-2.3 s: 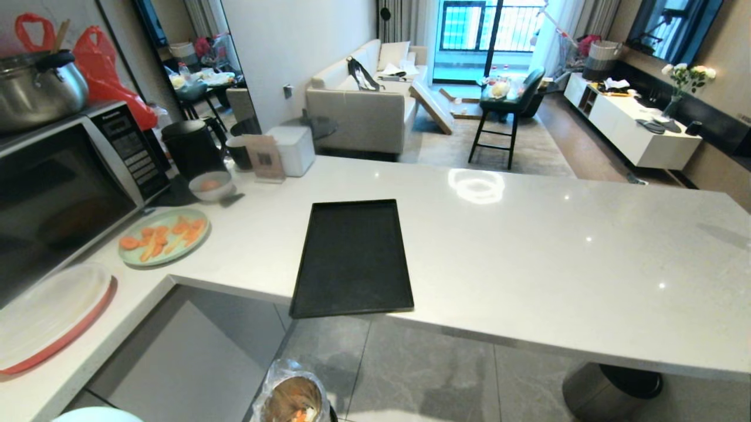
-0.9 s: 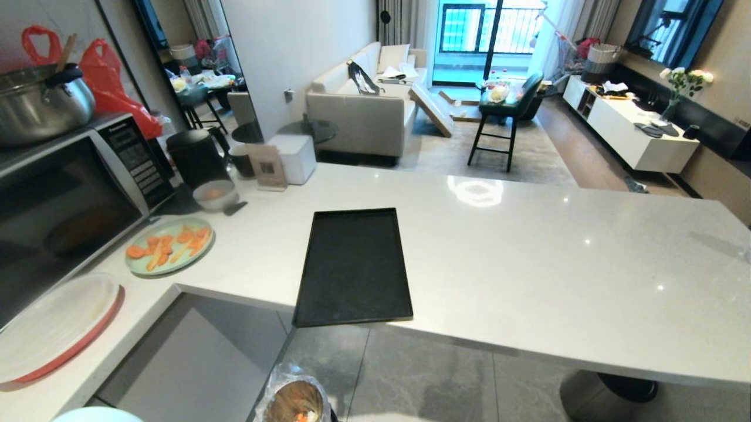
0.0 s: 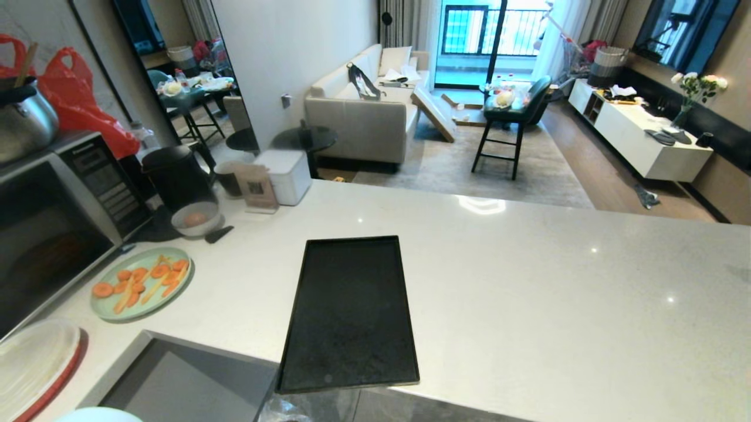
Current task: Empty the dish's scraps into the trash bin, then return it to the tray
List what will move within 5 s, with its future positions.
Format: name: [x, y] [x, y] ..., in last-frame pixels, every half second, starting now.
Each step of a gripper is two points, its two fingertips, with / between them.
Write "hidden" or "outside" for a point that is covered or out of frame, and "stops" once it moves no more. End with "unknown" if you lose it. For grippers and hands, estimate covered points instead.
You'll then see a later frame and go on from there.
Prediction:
light blue bowl: [100, 416] [100, 416] [100, 416] [83, 414] [134, 366] [198, 323] [284, 311] [329, 312] [338, 314] stops
robot's left gripper: outside outside outside outside [37, 373]/[40, 373] [178, 310]/[180, 310] [270, 303]/[271, 303] [313, 306]/[315, 307] [319, 308]/[321, 309] [321, 308]/[323, 308] [314, 310]/[332, 314]

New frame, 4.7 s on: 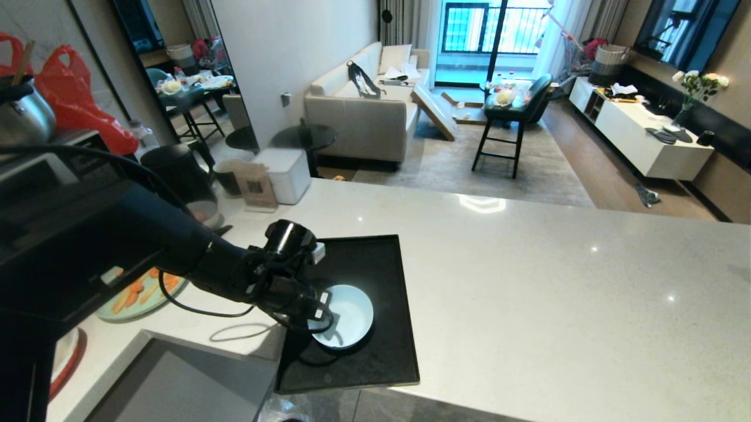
robot's left gripper: [321, 310]/[324, 310] [310, 308]/[337, 314] [301, 291]/[340, 298] [275, 275]/[323, 283] [239, 294]/[249, 296] [129, 355]/[131, 355] outside outside outside outside outside

